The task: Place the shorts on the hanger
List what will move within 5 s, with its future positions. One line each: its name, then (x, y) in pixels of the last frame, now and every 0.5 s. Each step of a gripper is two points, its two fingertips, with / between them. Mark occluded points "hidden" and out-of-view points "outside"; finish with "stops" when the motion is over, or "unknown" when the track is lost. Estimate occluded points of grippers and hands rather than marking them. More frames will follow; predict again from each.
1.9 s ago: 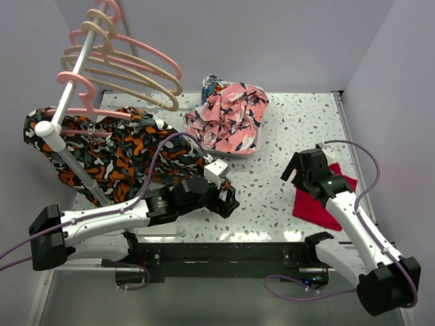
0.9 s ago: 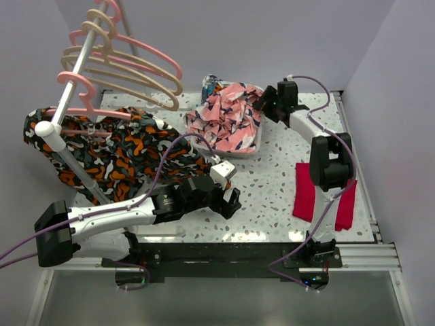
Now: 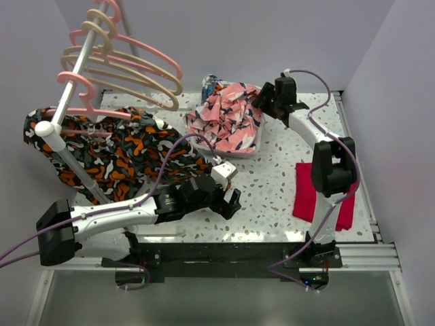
pink shark-print shorts: (228, 117) (228, 117) (227, 102) (230, 89) (260, 89) (295, 117) (286, 169) (280, 202) (280, 202) (281, 202) (284, 202)
robot's left gripper: (222, 191)/(240, 206) (222, 191)/(240, 207) (222, 191)/(240, 206) (222, 191)/(240, 206) (222, 191)/(240, 206) (229, 185)/(246, 203) (234, 189)/(249, 204) (246, 176)/(260, 184) (241, 173)/(254, 180) (247, 168)/(258, 173) (247, 163)/(256, 167)
robot's right gripper: (253, 103)/(264, 109) (258, 106)/(259, 106) (252, 77)/(252, 77) (253, 21)/(253, 21) (281, 19)/(281, 19) (330, 28)/(331, 28) (270, 153)/(285, 156) (274, 158)/(289, 161) (279, 166)/(281, 166) (297, 157)/(297, 157) (314, 161)/(314, 161)

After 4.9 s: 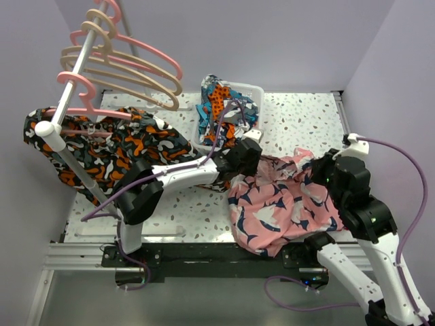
pink shark-print shorts: (283, 202) (284, 202) (287, 200) (282, 181) (257, 159) (247, 171) (245, 177) (246, 179) (255, 180) (267, 169) (278, 156)
robot's left gripper: (246, 164)/(255, 167) (254, 170)/(266, 175) (249, 169)/(250, 169) (254, 121)/(254, 121) (252, 106)/(252, 106) (259, 123)/(259, 123) (260, 129)/(260, 129) (258, 131)/(258, 131) (246, 151)/(250, 153) (247, 150)/(247, 151) (256, 122)/(257, 122)
robot's right gripper: (313, 161)/(313, 161) (314, 162)/(314, 162) (321, 153)/(321, 153) (325, 126)/(325, 126) (314, 145)/(335, 153) (277, 161)/(298, 160) (268, 161)/(288, 158) (265, 170)/(275, 169) (295, 155)/(295, 155) (305, 133)/(306, 133) (332, 83)/(333, 83)

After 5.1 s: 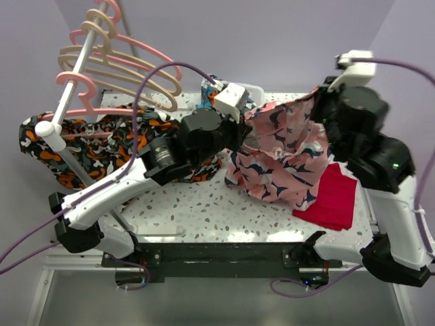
pink shark-print shorts: (281, 153) (269, 178) (267, 183) stops
beige hanger: (115, 74) (115, 74) (115, 74) (115, 74) (115, 74) (115, 74) (113, 75) (108, 77) (109, 73) (114, 64) (137, 73)
robot's left gripper: (251, 127)/(251, 127) (236, 160)/(239, 161) (232, 154)/(251, 166) (222, 167)/(240, 182) (210, 189)/(223, 200) (207, 193)/(220, 204) stops
robot's right gripper: (317, 92)/(318, 92) (281, 162)/(302, 163) (269, 126)/(294, 127) (236, 67)/(252, 60) (176, 92)/(185, 81) (161, 92)/(171, 81) (152, 100)/(159, 91) (152, 94)/(153, 93) (155, 93)/(156, 92) (159, 85)/(160, 84) (188, 97)/(189, 96)

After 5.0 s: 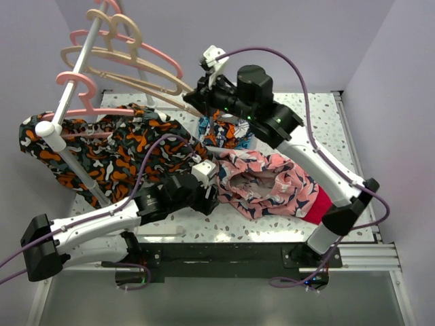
beige hanger: (135, 73) (182, 77) (252, 103) (303, 139) (297, 151) (287, 168) (285, 173) (273, 183) (264, 185) stops
robot's left gripper: (204, 192)/(219, 202) (211, 190)/(224, 199) (214, 186)/(228, 194) (221, 177)/(237, 184) (228, 156)/(231, 157) (232, 143)/(234, 144) (231, 143)/(233, 144) (240, 142)/(243, 144) (231, 153)/(237, 157) (244, 150)/(256, 161) (256, 151)/(267, 161)
robot's right gripper: (185, 97)/(186, 96) (227, 108)/(228, 107) (290, 139)/(291, 138) (345, 174)/(346, 174) (331, 184)/(332, 184) (320, 194)/(321, 194) (316, 197)/(317, 196) (306, 205)/(307, 204) (294, 206)/(295, 205) stops

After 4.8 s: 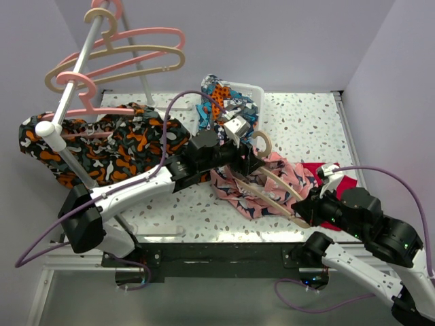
pink shark-print shorts: (262, 182) (262, 182) (262, 182) (262, 181) (262, 181) (262, 180) (264, 176) (266, 170) (268, 165) (267, 162) (267, 160)
beige hanger: (262, 185) (261, 183) (259, 183) (256, 186) (254, 189) (256, 183) (263, 165) (268, 146) (264, 132) (265, 124) (267, 128)
robot's left gripper: (253, 151)/(265, 162) (263, 152)/(268, 158) (261, 156)/(264, 159) (258, 159)/(261, 162) (256, 161)/(259, 164) (256, 160)/(259, 163) (261, 144)/(264, 148) (268, 115)/(272, 119) (264, 104)/(268, 107) (258, 94)/(263, 96) (253, 98)/(258, 99)
robot's right gripper: (292, 204)/(293, 204) (290, 203)/(291, 202) (295, 192)/(314, 189) (277, 170)/(297, 169) (265, 168)/(277, 169) (268, 164)/(277, 165) (288, 156)/(288, 156) (307, 160)/(307, 161) (316, 163)/(316, 163) (319, 165)/(319, 165) (319, 160)/(319, 160)

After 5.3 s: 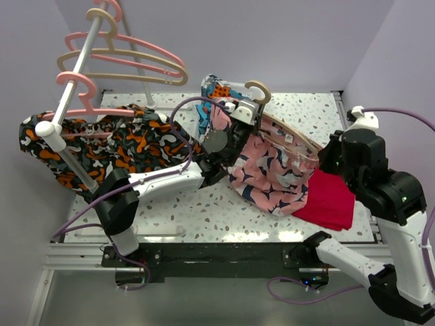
pink shark-print shorts: (267, 159) (271, 160) (282, 154) (271, 160) (265, 160) (267, 160) (273, 160) (284, 151) (284, 144) (276, 140) (263, 149)
beige hanger: (268, 131) (271, 134) (279, 123) (271, 128) (268, 128) (272, 127) (280, 124) (294, 109) (293, 98) (273, 93) (250, 105)
robot's left gripper: (257, 99)/(263, 101) (271, 110)/(276, 113) (288, 98)/(293, 102) (273, 96)/(277, 100) (278, 100)/(281, 104) (281, 100)/(284, 104) (263, 102)/(281, 124) (229, 103)/(258, 114) (208, 122)/(235, 127) (188, 143)/(214, 143) (185, 154)/(211, 156)
robot's right gripper: (322, 153)/(322, 153) (313, 134)/(314, 135) (319, 118)/(323, 118) (315, 156)/(336, 149) (289, 156)/(305, 149) (295, 154)/(296, 154) (300, 151)/(302, 150) (314, 139)/(316, 138) (311, 127)/(313, 127) (296, 123)/(297, 123) (282, 132)/(283, 131)

